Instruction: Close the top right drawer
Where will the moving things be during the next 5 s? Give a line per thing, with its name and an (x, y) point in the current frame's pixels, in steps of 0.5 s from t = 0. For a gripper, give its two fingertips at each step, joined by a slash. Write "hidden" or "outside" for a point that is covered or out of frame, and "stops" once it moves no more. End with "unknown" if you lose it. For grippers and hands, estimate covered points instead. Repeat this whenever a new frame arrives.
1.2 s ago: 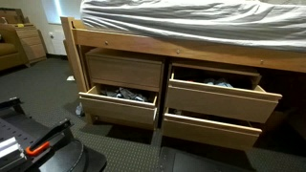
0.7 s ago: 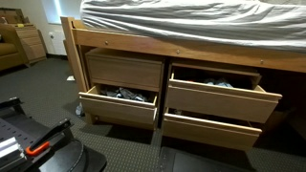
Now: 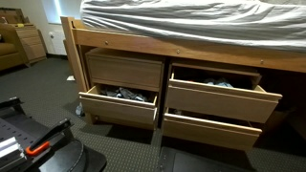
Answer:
black robot gripper: outside (68, 9)/(75, 0) (105, 18)/(111, 7) (140, 19)/(148, 6) (162, 38)/(170, 24) (161, 62)/(168, 50) (161, 73)/(167, 65) (165, 79)/(172, 73) (170, 84)/(176, 80) (176, 92)/(179, 90) (178, 99)/(181, 98)

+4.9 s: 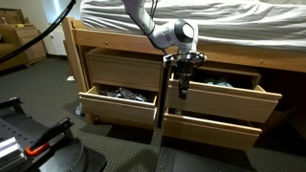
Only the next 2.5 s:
wooden drawer with blue clothes: (219, 97) (219, 97) (219, 95) (219, 95) (217, 94) (216, 92)
black robot gripper: (182, 99)/(185, 98) (168, 98)/(170, 97) (171, 102)/(173, 102) (173, 101)/(175, 101) (176, 100)/(178, 100) (178, 100)/(180, 99)

